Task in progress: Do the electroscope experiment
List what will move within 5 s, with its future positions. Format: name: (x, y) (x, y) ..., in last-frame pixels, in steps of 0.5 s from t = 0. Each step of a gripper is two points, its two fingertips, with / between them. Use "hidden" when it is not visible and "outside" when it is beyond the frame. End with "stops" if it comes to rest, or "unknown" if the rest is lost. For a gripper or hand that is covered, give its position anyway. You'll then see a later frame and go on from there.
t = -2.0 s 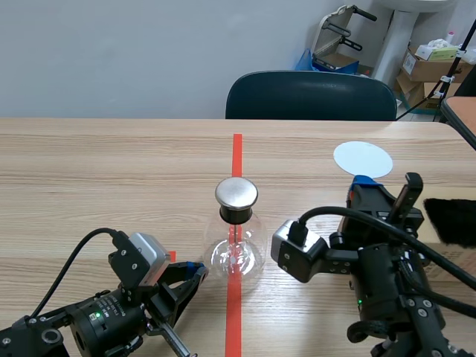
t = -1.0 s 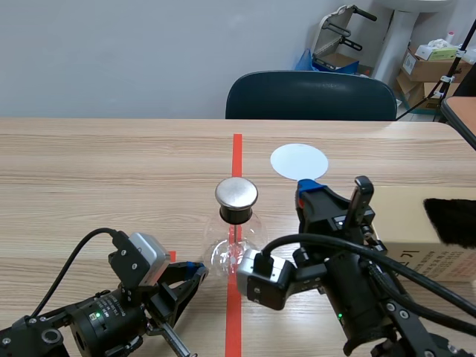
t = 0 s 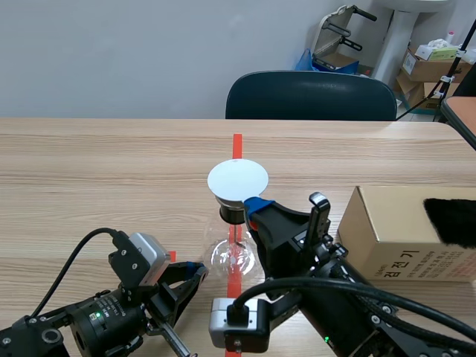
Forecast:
white paddle with red-tipped handle: (244, 191) (283, 181) (322, 172) (374, 172) (385, 173) (385, 173) (385, 173) (385, 173) (374, 171) (399, 218) (401, 218)
robot's left gripper: (204, 269)/(204, 269) (204, 269)/(204, 269) (204, 269)/(204, 269) (204, 269)/(204, 269) (204, 269)/(204, 269) (204, 269)/(204, 269) (204, 269)/(204, 269) (203, 269)/(203, 269) (208, 257)/(208, 257) (222, 262)/(222, 262) (220, 281)/(221, 283)
robot's right gripper: (250, 213)/(250, 212) (247, 215)/(247, 214) (311, 192)/(311, 191) (375, 189)/(376, 189) (377, 190)/(378, 189) (377, 190)/(378, 189) (377, 190)/(378, 189) (377, 190)/(378, 189) (366, 187)/(366, 187) (402, 240)/(402, 240) (411, 242)/(412, 242)

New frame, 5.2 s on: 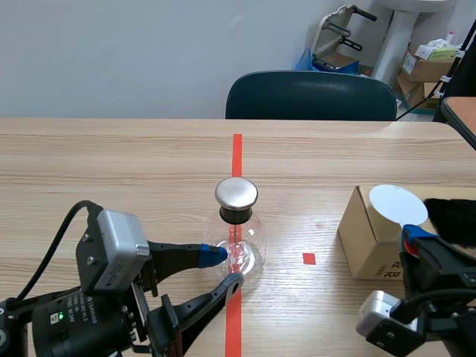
white paddle with red-tipped handle: (402, 219) (402, 224) (403, 230) (403, 235) stops
robot's left gripper: (225, 258)/(236, 275) (226, 240)/(242, 267) (179, 254)/(199, 298) (173, 259)/(194, 313) (186, 275)/(207, 326) (202, 276)/(224, 326) (201, 279)/(222, 329) (195, 281)/(215, 331) stops
robot's right gripper: (408, 237)/(408, 237) (403, 254)/(403, 253) (406, 253)/(407, 253) (397, 268)/(416, 237) (392, 277)/(424, 225) stops

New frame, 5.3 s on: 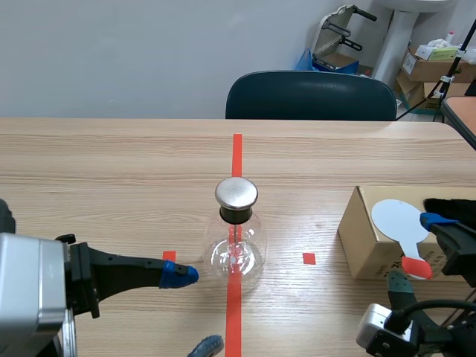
robot's left gripper: (195, 281)/(215, 331) (196, 282)/(215, 332) (172, 292)/(187, 342) (129, 302)/(138, 348) (68, 284)/(74, 319) (61, 250)/(77, 270) outside/(30, 205) outside/(25, 197) outside/(27, 162) outside/(36, 169) outside/(39, 171)
robot's right gripper: (394, 276)/(426, 225) (394, 276)/(426, 225) (394, 277)/(427, 226) outside (393, 262)/outside (331, 282)/(370, 181) (279, 289)/(317, 190) (293, 307)/(324, 210) (287, 302)/(320, 203) stops

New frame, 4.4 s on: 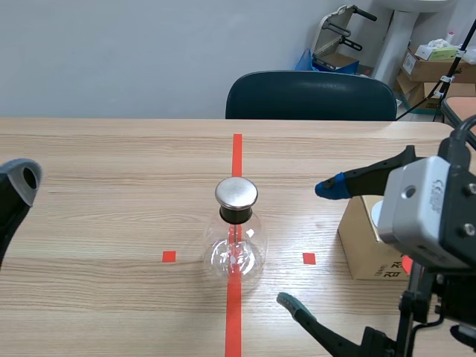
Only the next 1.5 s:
robot's left gripper: outside/(29, 164) outside/(39, 171) stops

